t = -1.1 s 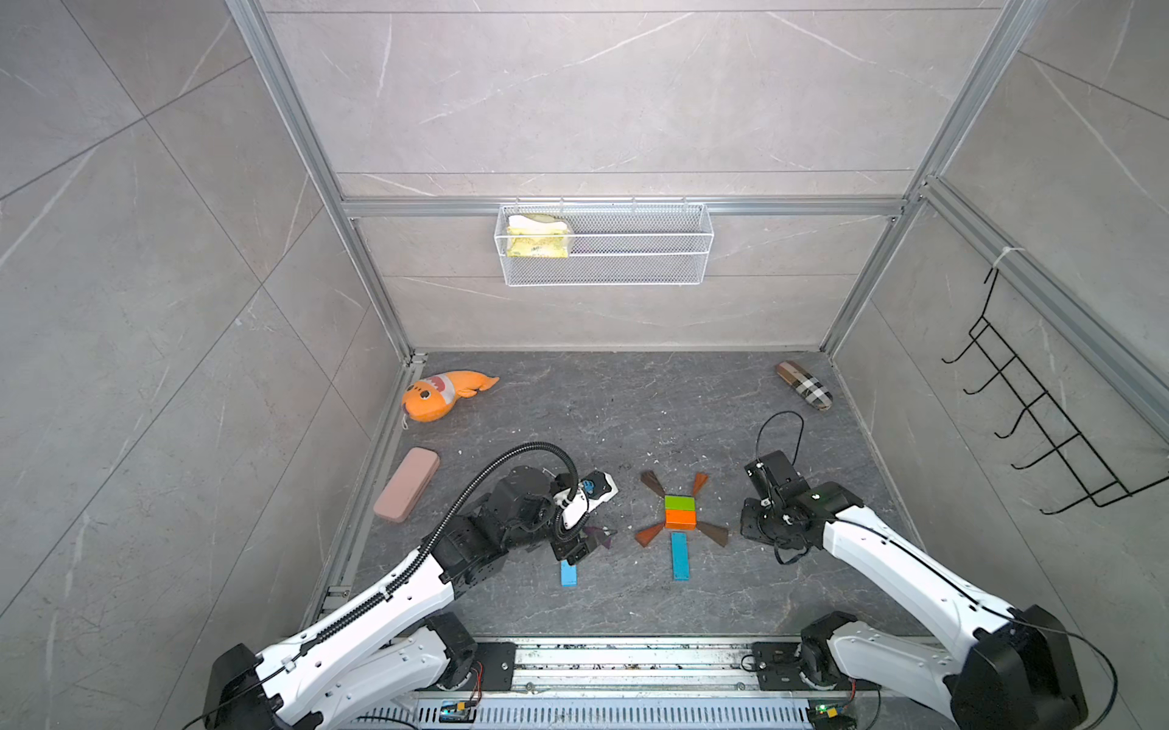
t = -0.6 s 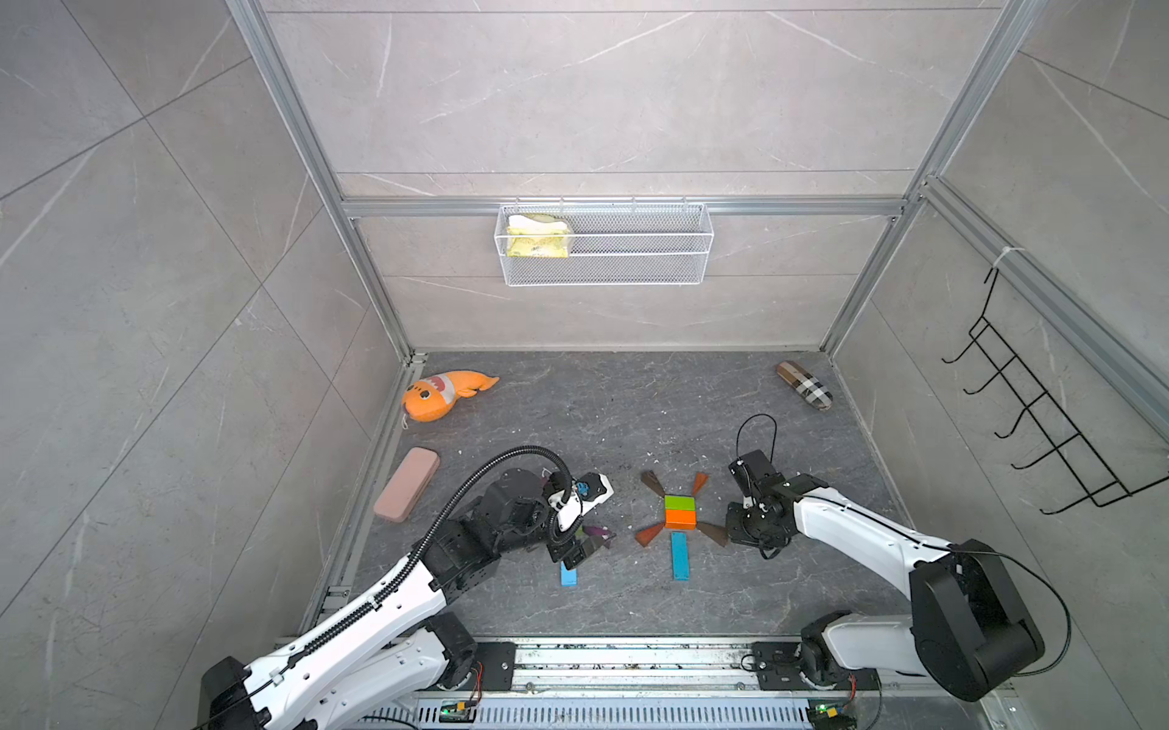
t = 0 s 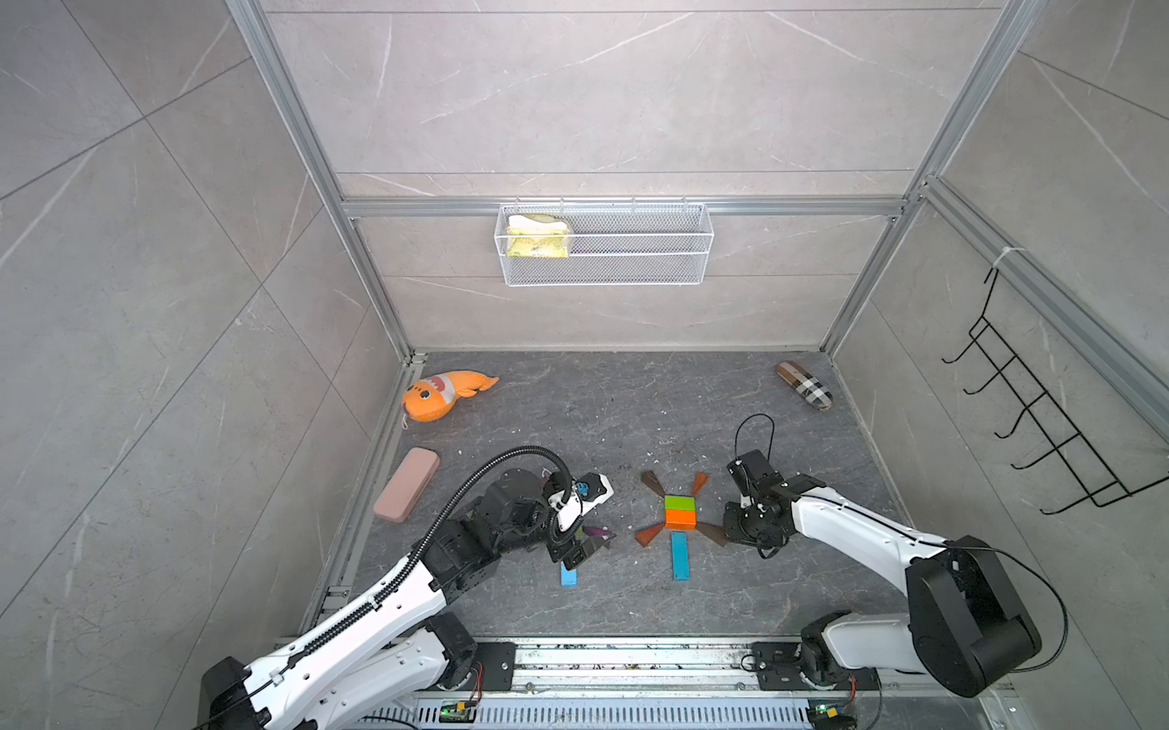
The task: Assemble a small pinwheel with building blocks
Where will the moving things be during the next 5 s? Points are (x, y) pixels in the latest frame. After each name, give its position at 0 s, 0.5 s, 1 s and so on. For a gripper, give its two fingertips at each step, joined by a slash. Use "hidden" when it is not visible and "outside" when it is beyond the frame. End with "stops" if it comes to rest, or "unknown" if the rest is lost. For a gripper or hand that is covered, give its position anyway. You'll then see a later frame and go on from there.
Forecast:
robot's left gripper: (591, 488)/(613, 535) (604, 506)/(615, 521) (634, 525)/(647, 528) (627, 543)/(636, 543) (626, 546)/(636, 545) (630, 543)/(642, 542) (633, 543)/(642, 542) (631, 543)/(640, 543) (625, 534)/(641, 534) (560, 490)/(580, 495) (557, 506)/(575, 517)
robot's right gripper: (728, 534)/(745, 537) (738, 523)/(757, 526) (708, 501)/(752, 498) (708, 513)/(749, 511) (704, 513)/(744, 510) (703, 513)/(743, 510) (703, 513)/(742, 510) (703, 513)/(742, 510) (697, 527)/(732, 526) (672, 598)/(697, 587) (650, 612)/(667, 590)

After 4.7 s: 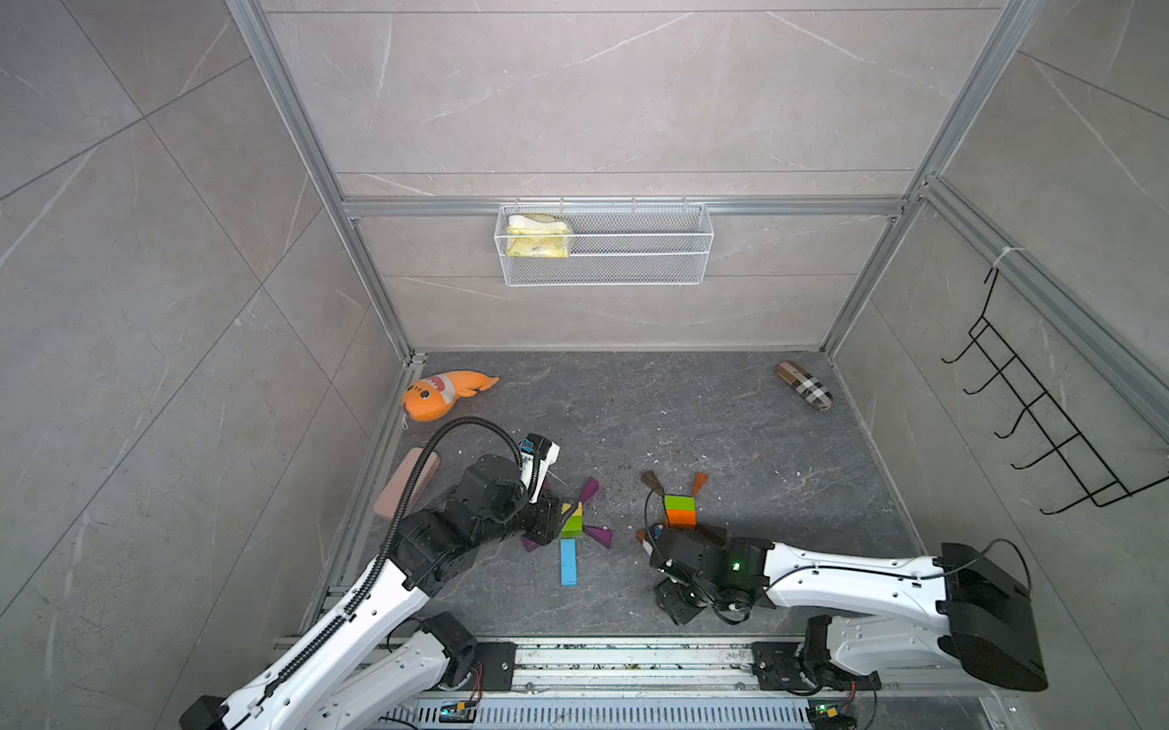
robot's left gripper: (558, 497)/(577, 505) (559, 507)/(577, 518) (561, 507)/(578, 518) (562, 507)/(581, 519) (562, 507)/(581, 519) (563, 508)/(582, 519) (562, 501)/(582, 513) (563, 447)/(605, 463) (466, 468)/(512, 472) (456, 457)/(500, 459) (456, 461)/(500, 462)
robot's right gripper: (659, 604)/(680, 588) (652, 613)/(670, 592) (660, 604)/(680, 585) (660, 603)/(681, 583) (660, 602)/(682, 581) (659, 602)/(682, 580) (660, 546)/(692, 526) (717, 445)/(763, 448) (756, 460)/(802, 470) (744, 450)/(788, 452) (734, 449)/(776, 448)

